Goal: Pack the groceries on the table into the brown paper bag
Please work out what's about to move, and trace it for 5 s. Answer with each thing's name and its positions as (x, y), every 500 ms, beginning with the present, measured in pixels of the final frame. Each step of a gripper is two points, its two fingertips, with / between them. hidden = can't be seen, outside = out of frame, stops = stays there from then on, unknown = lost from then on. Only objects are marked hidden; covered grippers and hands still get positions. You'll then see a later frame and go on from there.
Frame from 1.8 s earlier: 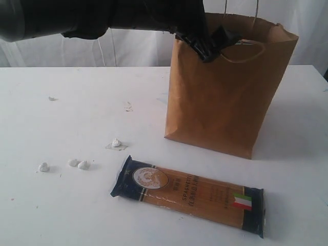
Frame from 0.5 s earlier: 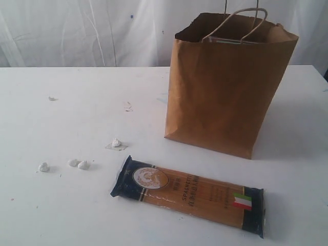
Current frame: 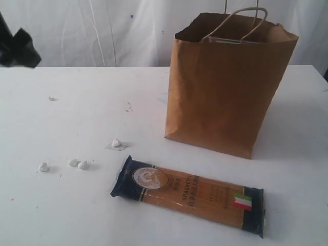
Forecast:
small white garlic-like piece: (44, 167) hidden hidden (44, 167) (44, 167) (42, 168) (75, 131) (173, 26) hidden hidden hidden
robot's left gripper: outside/(30, 31) (11, 131)/(51, 145) (30, 129)/(45, 132) (36, 130)/(38, 130) (32, 143)/(52, 147) (42, 147)/(47, 147) (58, 125)/(62, 125) outside (174, 1)/(178, 3) outside/(187, 8) outside

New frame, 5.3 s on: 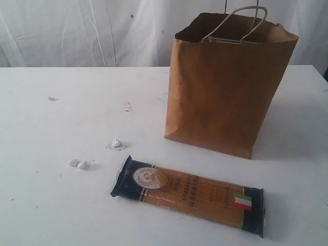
robot's left gripper: outside (66, 23)/(67, 25) (82, 113)/(84, 114) (78, 132)/(80, 133) (61, 141)/(76, 146) (62, 137)/(80, 142) (63, 139)/(79, 144) (67, 144)/(76, 147) (70, 137)/(76, 138) (88, 137)/(93, 137) (154, 35)/(161, 36)

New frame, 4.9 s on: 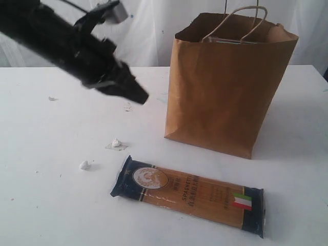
robot's left gripper: (134, 76)/(140, 77) outside outside outside outside outside outside outside (45, 2)/(48, 3) (28, 78)/(30, 79) (37, 121)/(39, 122)

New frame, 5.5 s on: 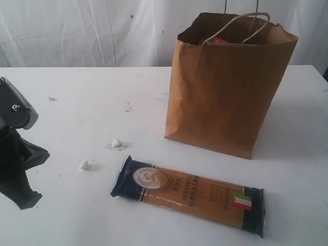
robot's left gripper: (41, 126)/(45, 129) (33, 102)/(59, 113) (50, 141)/(64, 148) (80, 138)/(99, 145) (104, 116)/(120, 124) (110, 118)/(125, 126) (115, 118)/(124, 122) (115, 91)/(123, 94) outside/(172, 1) outside outside/(193, 6)

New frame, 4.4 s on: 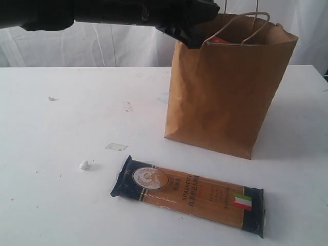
robot's left gripper: outside outside/(193, 6) outside outside (50, 121)/(51, 123) (60, 138)/(62, 138) (84, 135)/(92, 139) (86, 141)/(100, 148) (90, 144)/(98, 149) (114, 113)/(121, 115) (162, 98)/(166, 99)

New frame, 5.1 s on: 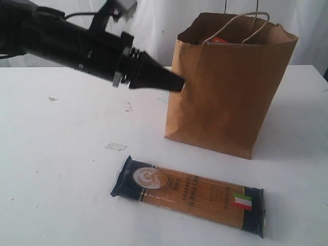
robot's left gripper: (170, 71)/(175, 71) outside outside/(189, 5) outside/(195, 6) outside (12, 64)/(14, 64) outside outside stops

